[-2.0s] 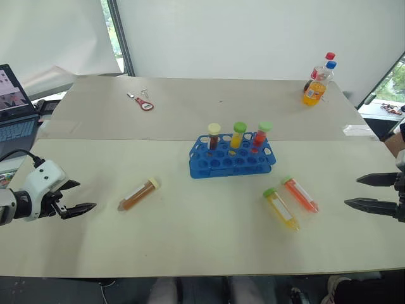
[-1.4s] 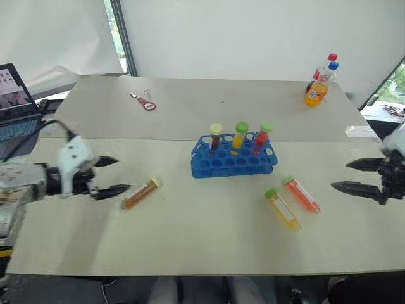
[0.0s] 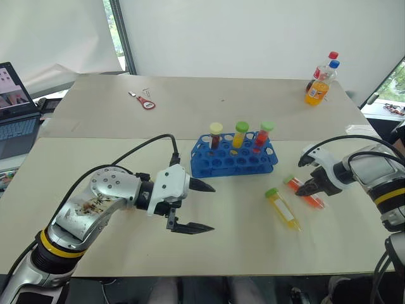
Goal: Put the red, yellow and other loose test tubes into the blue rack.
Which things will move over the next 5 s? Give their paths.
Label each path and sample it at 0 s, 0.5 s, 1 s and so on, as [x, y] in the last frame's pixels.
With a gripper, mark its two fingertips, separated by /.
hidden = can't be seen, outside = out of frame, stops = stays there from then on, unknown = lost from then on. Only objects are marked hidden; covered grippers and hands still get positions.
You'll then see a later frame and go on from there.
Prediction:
red test tube with green cap: [305, 193] [276, 147] [272, 139] [267, 143] [266, 144] [268, 148] [269, 153] stops
yellow test tube with green cap: [282, 210] [282, 210] [282, 210] [282, 210] [282, 210] [282, 210] [282, 210] [282, 210] [286, 210] [278, 198] [255, 174]
left gripper: [215, 229]/[216, 191] [219, 198]/[212, 165] [220, 187]/[212, 157] [223, 189]/[214, 159] [227, 184]/[216, 156] [230, 178]/[218, 150] [227, 185]/[217, 156] [223, 203]/[216, 172] [227, 214]/[221, 180] [217, 222]/[215, 186] [199, 227]/[203, 190]
right gripper: [296, 194]/[299, 166] [268, 151]/[278, 144] [264, 137]/[278, 133] [260, 140]/[274, 136] [258, 140]/[273, 137] [259, 145]/[279, 141] [264, 169]/[289, 160] [271, 200]/[287, 181] [274, 209]/[278, 182] [268, 199]/[273, 180] [246, 175]/[258, 167]

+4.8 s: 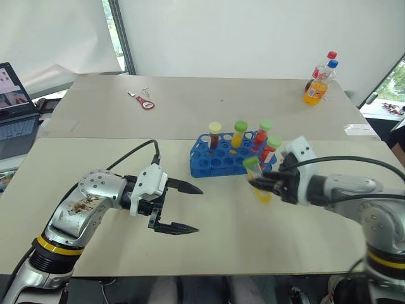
yellow test tube with green cap: [258, 180] [251, 165] [245, 149] [244, 144] [243, 147] [243, 154] [247, 154] [249, 155] stops
brown test tube with cream cap: hidden hidden [139, 194] [139, 194] [139, 194] [139, 194] [142, 193] [156, 179] [177, 158] [203, 146] [222, 145]
left gripper: [199, 231]/[204, 193] [199, 221]/[201, 184] [198, 212]/[198, 176] [199, 206]/[197, 172] [206, 193]/[198, 161] [168, 178]/[156, 153] [156, 189]/[143, 169] [163, 181]/[154, 165] [184, 160]/[179, 148] [209, 148]/[203, 137] [229, 146]/[222, 136]
right gripper: [249, 182]/[260, 174] [243, 164]/[256, 158] [238, 146]/[252, 142] [237, 139]/[251, 137] [236, 142]/[249, 143] [236, 170]/[257, 160] [222, 193]/[235, 171] [223, 207]/[233, 181] [234, 215]/[243, 188] [244, 211]/[257, 186] [250, 198]/[270, 177]

